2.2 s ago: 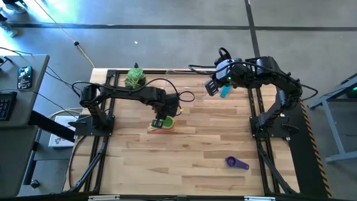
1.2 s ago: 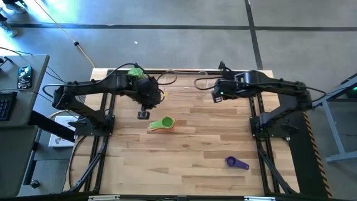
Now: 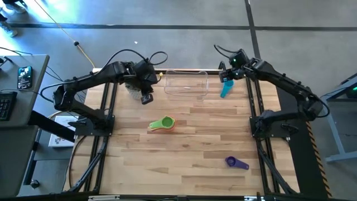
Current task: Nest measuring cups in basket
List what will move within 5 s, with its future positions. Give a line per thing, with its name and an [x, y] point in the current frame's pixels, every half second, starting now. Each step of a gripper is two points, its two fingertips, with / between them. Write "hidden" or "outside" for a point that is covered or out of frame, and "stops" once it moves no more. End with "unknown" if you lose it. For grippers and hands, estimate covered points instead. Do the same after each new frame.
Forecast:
robot's left gripper: [152, 90]/[153, 92] [149, 83]/[150, 85] [150, 72]/[151, 73] [148, 64]/[149, 65] [148, 63]/[148, 64] [148, 63]/[148, 64] [148, 63]/[148, 65] [149, 67]/[149, 68] [150, 82]/[151, 83] [152, 102]/[152, 103] [151, 110]/[152, 111]
robot's right gripper: [226, 74]/[229, 74] [223, 72]/[225, 72] [221, 72]/[224, 72] [223, 74]/[228, 74] [222, 80]/[226, 80] [222, 83]/[226, 83] [224, 84]/[225, 84] [226, 84]/[226, 84] [227, 76]/[227, 76] [227, 74]/[227, 74] [218, 83]/[218, 83]

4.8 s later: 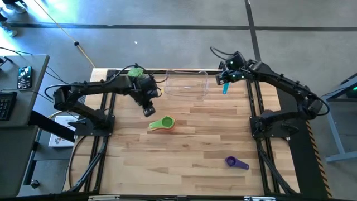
blue measuring cup: [227, 82] [223, 89] [219, 97] [215, 104] [215, 104] [214, 104] [203, 105] [189, 104] [181, 91] [175, 102] [172, 115]
robot's left gripper: [151, 107]/[151, 108] [150, 114]/[151, 115] [152, 119]/[152, 120] [155, 124]/[155, 125] [158, 130]/[159, 131] [167, 135]/[167, 136] [163, 134]/[163, 135] [157, 120]/[157, 122] [151, 110]/[152, 110] [142, 110]/[143, 110] [141, 110]/[142, 110]
robot's right gripper: [222, 78]/[222, 78] [215, 89]/[215, 89] [212, 97]/[212, 97] [212, 98]/[212, 98] [212, 98]/[212, 98] [211, 98]/[211, 98] [202, 100]/[202, 100] [188, 101]/[188, 101] [180, 89]/[181, 89] [173, 103]/[173, 103] [167, 120]/[167, 120]

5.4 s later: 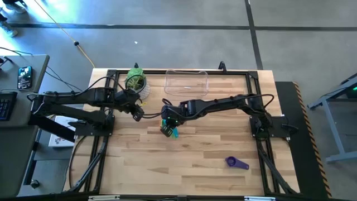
robot's right gripper: [167, 124]/[167, 124] [167, 124]/[167, 124] [166, 126]/[167, 126] [166, 126]/[167, 125] [174, 122]/[175, 120] [198, 121]/[199, 119] [217, 129]/[218, 128] [228, 137]/[230, 136] [229, 152]/[231, 148] [231, 158]/[233, 154] [231, 158]/[232, 158]

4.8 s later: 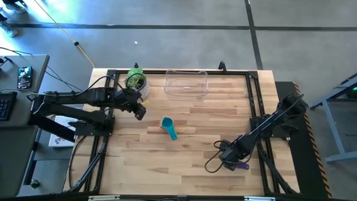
purple measuring cup: [236, 163] [231, 165] [206, 153] [184, 133] [172, 125] [170, 125] stops
robot's left gripper: [145, 108]/[145, 109] [145, 111]/[146, 112] [147, 116]/[147, 117] [141, 116]/[142, 118] [133, 113]/[133, 115] [129, 112]/[130, 113] [127, 110]/[127, 112] [126, 110]/[126, 111] [126, 110]/[126, 111] [124, 110]/[124, 111] [122, 108]/[123, 109]
robot's right gripper: [231, 159]/[233, 155] [228, 158]/[228, 158] [205, 146]/[205, 146] [185, 124]/[185, 124] [172, 117]/[172, 117] [171, 120]/[171, 120] [170, 120]/[170, 120] [170, 120]/[171, 119] [172, 120]/[173, 119] [179, 127]/[180, 126] [177, 132]/[178, 131]

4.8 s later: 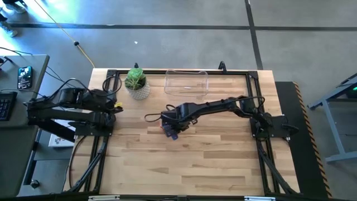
robot's left gripper: [123, 109]/[123, 110] [119, 106]/[119, 107] [124, 105]/[124, 106] [131, 106]/[131, 107] [136, 112]/[136, 113] [141, 112]/[141, 113] stops
robot's right gripper: [177, 131]/[179, 130] [178, 131]/[179, 130] [177, 123]/[178, 122] [174, 121]/[175, 121] [174, 122]/[176, 122] [174, 123]/[176, 123] [174, 124]/[176, 124] [172, 125]/[174, 124] [169, 123]/[171, 122] [168, 125]/[173, 121] [168, 133]/[178, 126]

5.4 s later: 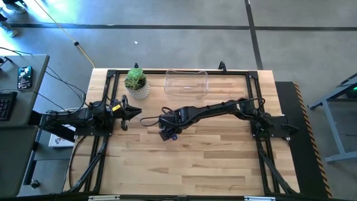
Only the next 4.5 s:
green measuring cup: hidden hidden hidden hidden hidden hidden hidden hidden [168, 84] [182, 73]
red-orange measuring cup: hidden hidden hidden hidden hidden hidden hidden [160, 108] [169, 84] [182, 73]
blue measuring cup: hidden hidden hidden hidden hidden hidden hidden [159, 108] [168, 85] [182, 73]
purple measuring cup: [170, 129] [170, 129] [170, 129] [170, 128] hidden hidden hidden [159, 108] [168, 85] [182, 74]
robot's right gripper: [167, 135]/[177, 129] [166, 138]/[177, 132] [168, 135]/[174, 131] [169, 134]/[172, 133] [167, 135]/[168, 134] [166, 135]/[167, 134] [162, 132]/[163, 131] [160, 118]/[161, 118] [171, 96]/[172, 96] [185, 84]/[186, 84]

